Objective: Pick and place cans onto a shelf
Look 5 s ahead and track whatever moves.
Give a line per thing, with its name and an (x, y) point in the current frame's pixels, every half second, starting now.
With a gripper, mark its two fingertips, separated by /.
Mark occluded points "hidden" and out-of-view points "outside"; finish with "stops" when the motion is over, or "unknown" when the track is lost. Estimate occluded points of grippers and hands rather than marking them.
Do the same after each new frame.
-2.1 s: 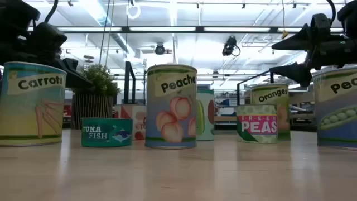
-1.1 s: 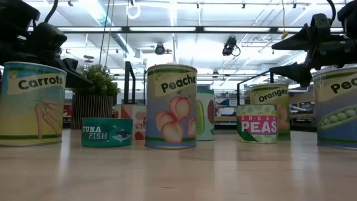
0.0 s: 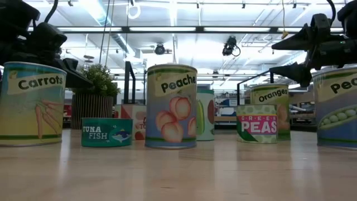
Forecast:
robot's left gripper: (92, 85)/(91, 85) (101, 43)/(100, 42) (101, 42)/(101, 40) (102, 32)/(102, 30) (101, 39)/(101, 36) (101, 41)/(101, 34) (100, 28)/(99, 20) (100, 37)/(99, 21) (100, 37)/(99, 21) (100, 38)/(99, 22) (101, 40)/(100, 24)
robot's right gripper: (269, 50)/(269, 72) (269, 50)/(269, 72) (269, 50)/(269, 72) (271, 31)/(269, 57) (272, 30)/(271, 57) (273, 29)/(270, 57) (275, 25)/(270, 53) (257, 15)/(259, 41) (252, 40)/(249, 57) (257, 61)/(244, 71) (266, 91)/(249, 91)

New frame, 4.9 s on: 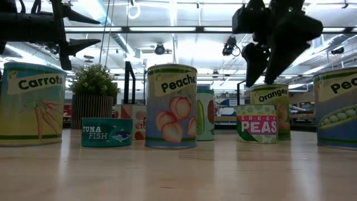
green oranges can: (271, 112) (272, 112) (252, 90) (239, 83) (237, 93) (236, 99) (232, 101) stops
robot's right gripper: (266, 86)/(248, 88) (274, 106)/(258, 104) (260, 88)/(247, 89) (236, 76)/(230, 77) (238, 92)/(232, 91) (239, 97)/(231, 95) (243, 97)/(237, 91) (229, 91)/(225, 85) (224, 90)/(224, 83) (238, 93)/(231, 84) (232, 95)/(228, 85)

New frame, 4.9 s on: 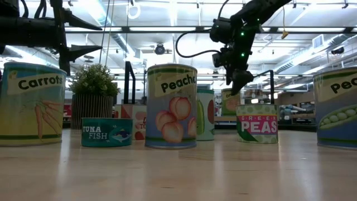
tall blue peas can: (345, 108) (345, 108) (345, 108) (345, 108) (347, 108) (350, 108) (352, 107) (307, 99) (260, 89) (250, 87) (248, 90)
robot's right gripper: (233, 95)/(228, 85) (230, 88)/(226, 77) (224, 46)/(219, 64) (280, 65)/(278, 87) (318, 89)/(321, 104) (352, 84)/(347, 103) outside (315, 99)/(302, 104) (262, 89)/(255, 91) (250, 88)/(247, 89) (251, 93)/(247, 94)

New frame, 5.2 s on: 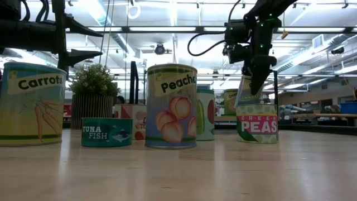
tall blue peas can: (249, 93) (241, 80) (239, 93) (244, 99) stops
robot's left gripper: (102, 52)/(103, 36) (102, 53)/(103, 37) (102, 53)/(103, 36) (103, 52)/(103, 35) (103, 52)/(103, 36) (103, 52)/(103, 36) (103, 53)/(103, 36) (103, 50)/(103, 33) (107, 26)/(106, 8) (95, 25)/(96, 3) outside
robot's right gripper: (253, 95)/(248, 95) (244, 81)/(239, 82) (244, 95)/(237, 94) (250, 100)/(244, 99) (247, 97)/(240, 93) (248, 95)/(239, 89) (246, 87)/(238, 80) (225, 69)/(219, 73) (225, 46)/(212, 58) outside/(202, 28) outside

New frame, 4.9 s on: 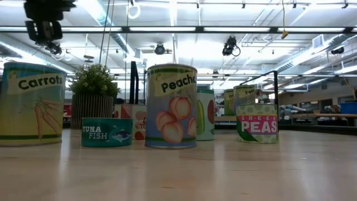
blue peaches can: (171, 107) (171, 107) (171, 107) (171, 107) (175, 99) (184, 95) (194, 93) (204, 90) (207, 100) (213, 102) (213, 102)
robot's left gripper: (70, 2)/outside outside outside outside (42, 1)/outside (76, 14)/outside (91, 25)/(92, 8) (96, 31)/(99, 16) stops
robot's right gripper: outside outside/(154, 6) (164, 49)/(154, 64) (171, 80)/(158, 87) (165, 84)/(159, 91) (157, 37)/(159, 52) (183, 60)/(182, 66) (196, 83)/(200, 86) (201, 95)/(204, 98) (208, 98)/(211, 98) (206, 92)/(208, 90)

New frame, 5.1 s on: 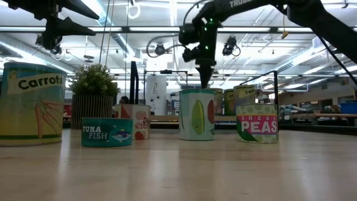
yellow and blue carrots can: (31, 104) (31, 104) (31, 104) (31, 104) (34, 103) (36, 102) (39, 102) (42, 102) (45, 102) (63, 101) (83, 99)
teal tuna fish can: (107, 132) (107, 132) (107, 132) (107, 132) (107, 132) (107, 132) (107, 132) (107, 132) (107, 132) (114, 132) (115, 132)
robot's left gripper: (96, 33)/(99, 18) (73, 34)/(69, 13) (22, 81)/(19, 68) (39, 106)/(39, 98) (55, 110)/(55, 100) (46, 108)/(42, 96) (30, 101)/(21, 86) (61, 92)/(58, 79) (20, 105)/(7, 91) (48, 113)/(39, 98) (74, 115)/(70, 99)
robot's right gripper: (203, 88)/(205, 86) (174, 63)/(177, 68) (159, 22)/(171, 40) outside/(146, 25) (105, 17)/(124, 44) (105, 21)/(124, 46) (93, 39)/(115, 63) (91, 38)/(113, 61) (91, 36)/(113, 60) (99, 48)/(117, 70) (117, 63)/(128, 81)

